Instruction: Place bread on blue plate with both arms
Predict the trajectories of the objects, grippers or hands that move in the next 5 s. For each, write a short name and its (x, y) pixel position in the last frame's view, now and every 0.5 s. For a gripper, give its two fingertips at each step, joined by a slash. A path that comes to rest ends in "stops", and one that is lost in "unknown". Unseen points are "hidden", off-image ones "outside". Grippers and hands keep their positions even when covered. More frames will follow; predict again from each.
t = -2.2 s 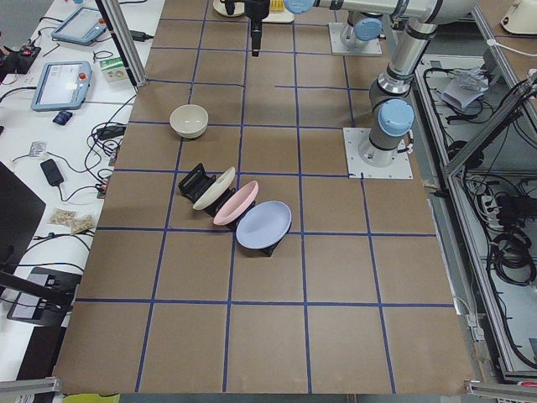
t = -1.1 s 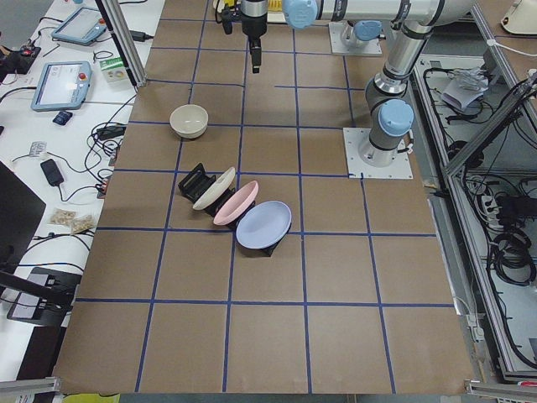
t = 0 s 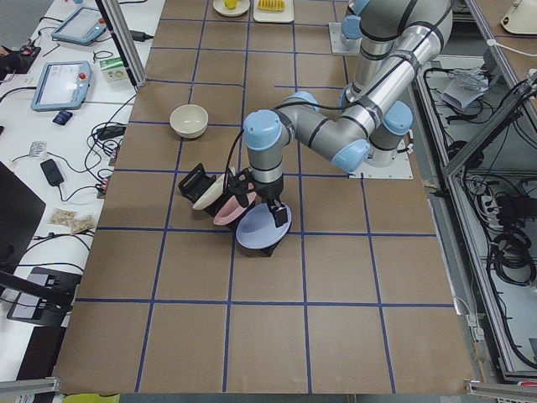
robot's left gripper: (279, 224)/(266, 202) (298, 251)/(283, 230) (295, 251)/(280, 231) (291, 250)/(278, 231) (285, 245)/(282, 240) (280, 244)/(280, 244) (284, 241)/(284, 241) (284, 242)/(284, 242) (287, 245)/(282, 237) (293, 245)/(287, 236) (287, 245)/(282, 237)
robot's right gripper: outside outside outside (265, 0)/outside (267, 8)/outside (269, 12)/(269, 3) (269, 12)/(270, 6) (268, 1)/outside outside outside outside

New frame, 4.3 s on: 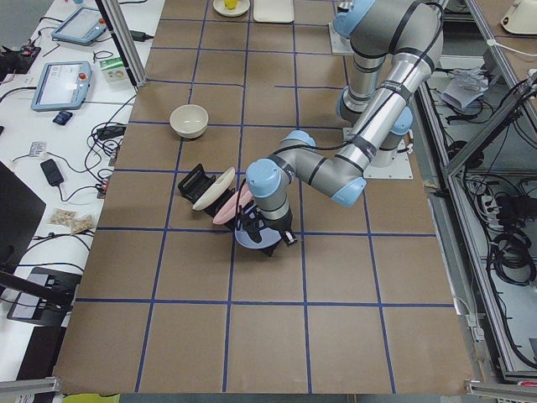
blue plate: (262, 225) (262, 225) (263, 225) (263, 225) (268, 224) (273, 222) (284, 210) (292, 176) (274, 132) (259, 93) (257, 85)
robot's left gripper: (290, 244)/(285, 236) (293, 246)/(287, 238) (282, 243)/(276, 234) (279, 243)/(274, 235) (276, 240)/(276, 240) (276, 243)/(276, 243) (294, 230)/(294, 230) (301, 196)/(301, 196) (281, 148)/(281, 148) (264, 109)/(264, 109) (255, 96)/(255, 96)
robot's right gripper: outside outside outside outside outside outside outside outside outside outside (250, 6)/(250, 5)

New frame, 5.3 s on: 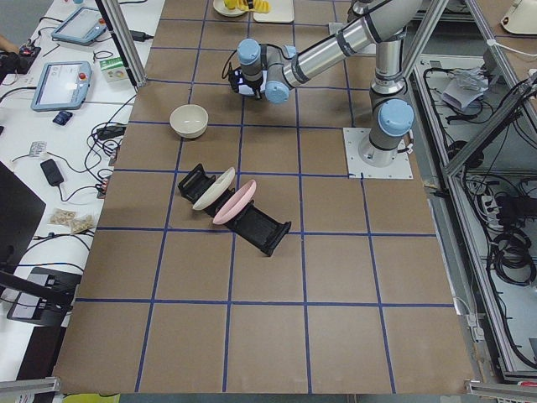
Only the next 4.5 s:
yellow ridged bread: (253, 5) (253, 14) hidden hidden hidden (254, 78) stops
robot's left gripper: (257, 96)/(257, 96) (258, 97)/(258, 97) (253, 102)/(251, 92) (244, 94)/(243, 77) (248, 71)/(250, 54) (251, 68)/(253, 51) stops
robot's right gripper: (252, 11)/(251, 10) (251, 19)/(251, 18) (249, 35)/(249, 33) (248, 55)/(249, 53) (248, 71)/(248, 70) (251, 80)/(251, 79) (253, 86)/(253, 78) (249, 78)/(249, 66) (241, 36)/(245, 26) (251, 6)/outside

